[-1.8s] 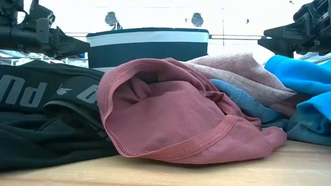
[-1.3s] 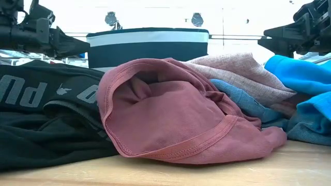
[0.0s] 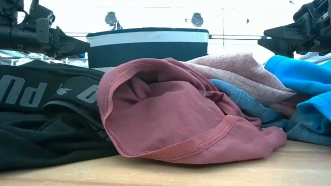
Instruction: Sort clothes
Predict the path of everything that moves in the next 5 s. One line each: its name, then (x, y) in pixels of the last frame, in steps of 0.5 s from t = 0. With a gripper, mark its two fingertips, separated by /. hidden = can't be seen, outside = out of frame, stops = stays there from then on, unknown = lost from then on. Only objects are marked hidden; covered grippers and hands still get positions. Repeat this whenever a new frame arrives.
robot's left gripper: (90, 49)/(90, 46) (90, 49)/(90, 46) (90, 49)/(90, 46) (90, 49)/(89, 44) (88, 25)/(84, 13) outside outside (116, 9)/outside (103, 17)/(96, 6) (97, 18)/(87, 4) (88, 10)/outside
robot's right gripper: (263, 36)/(257, 43) (263, 36)/(257, 43) (263, 33)/(257, 40) (263, 28)/(257, 37) (264, 27)/(258, 35) outside/(265, 1) outside outside outside outside outside

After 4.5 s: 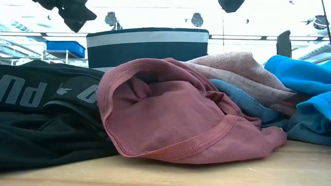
robot's left gripper: (97, 18)/(87, 4) (88, 10)/outside (91, 8)/outside (94, 8)/outside (101, 2)/outside (99, 24)/(89, 8) (102, 31)/(92, 17) (95, 57)/(93, 52) (93, 81)/(95, 82) (92, 100)/(97, 99) (95, 109)/(102, 107)
robot's right gripper: outside outside outside outside (290, 19)/(281, 37) outside (192, 12)/(191, 22) (171, 28)/(172, 36) (172, 28)/(172, 36) (172, 28)/(173, 36) (173, 30)/(174, 38)

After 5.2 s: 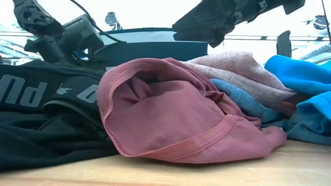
red sock: hidden hidden hidden (140, 52) (159, 35) (162, 30) (163, 31) (175, 27) (171, 11) hidden hidden
robot's left gripper: (96, 117)/(103, 116) (101, 120)/(106, 119) (109, 109)/(110, 109) (139, 37)/(139, 37) (148, 7)/(148, 7) (158, 1)/(158, 1) (154, 9)/outside (121, 37)/(120, 28) (106, 66)/(106, 61) stops
robot's right gripper: (173, 30)/(174, 38) (173, 30)/(174, 38) (173, 29)/(173, 37) (163, 4)/(164, 12) (162, 14)/(163, 20) (161, 11)/(163, 17) (161, 10)/(161, 10) (174, 0)/(174, 0) outside (156, 9)/(156, 9) (158, 49)/(158, 49)

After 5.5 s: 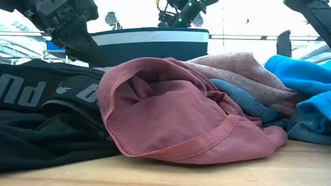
black Puma boxer shorts: (52, 118) (52, 118) (52, 118) (52, 118) (52, 118) (52, 114) (51, 104) (51, 94) (58, 88) (68, 83) (72, 79)
plain black garment: (49, 72) (49, 72) (49, 72) (49, 72) (49, 72) (51, 68) (57, 58) (62, 48) (89, 39) (124, 33) (134, 31)
robot's left gripper: (107, 65)/(106, 60) (111, 57)/(109, 47) (81, 26)/outside outside outside outside outside outside outside outside outside
robot's right gripper: (159, 50)/(162, 50) (160, 40)/(164, 40) (175, 13)/(176, 19) (193, 25)/(189, 32) (198, 29)/(193, 36) outside/(203, 9) outside/(208, 2) (236, 15)/(233, 25) outside outside outside

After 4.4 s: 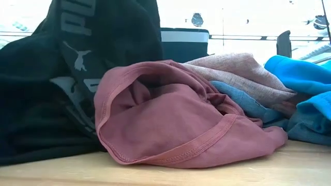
black Puma boxer shorts: (67, 84) (71, 80) (77, 83) (79, 95) stops
plain black garment: (122, 34) (132, 32) (147, 28) (178, 27) (239, 15) (242, 24) (245, 33) (248, 42) hidden hidden hidden
robot's right gripper: outside outside outside outside outside outside outside (242, 10)/(242, 10) (241, 60)/(241, 60) (249, 80)/(250, 80) (255, 81)/(261, 83)

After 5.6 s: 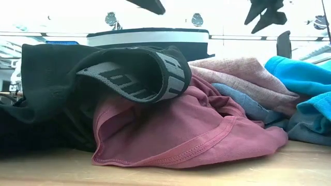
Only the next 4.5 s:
pale pink linen shirt: (242, 85) (242, 85) (242, 83) (227, 72) (176, 50) (151, 42) (130, 41) (77, 45) (66, 48) (66, 48)
striped fabric basket: (148, 67) (148, 67) (148, 67) (148, 67) (148, 67) (143, 66) (141, 65) (141, 65) (141, 65) (148, 68)
robot's left gripper: (165, 14)/(162, 15) (208, 61)/(205, 70) (212, 88)/(209, 95) (184, 43)/(184, 43) outside outside outside outside outside outside
robot's right gripper: (245, 24)/(251, 33) (239, 6)/(243, 18) (234, 13)/(238, 23) (235, 14)/(238, 24) (233, 12)/(235, 21) (232, 12)/(235, 21) (230, 6)/(231, 17) (203, 10)/(201, 22) (178, 37)/(178, 37) (206, 49)/(206, 49)

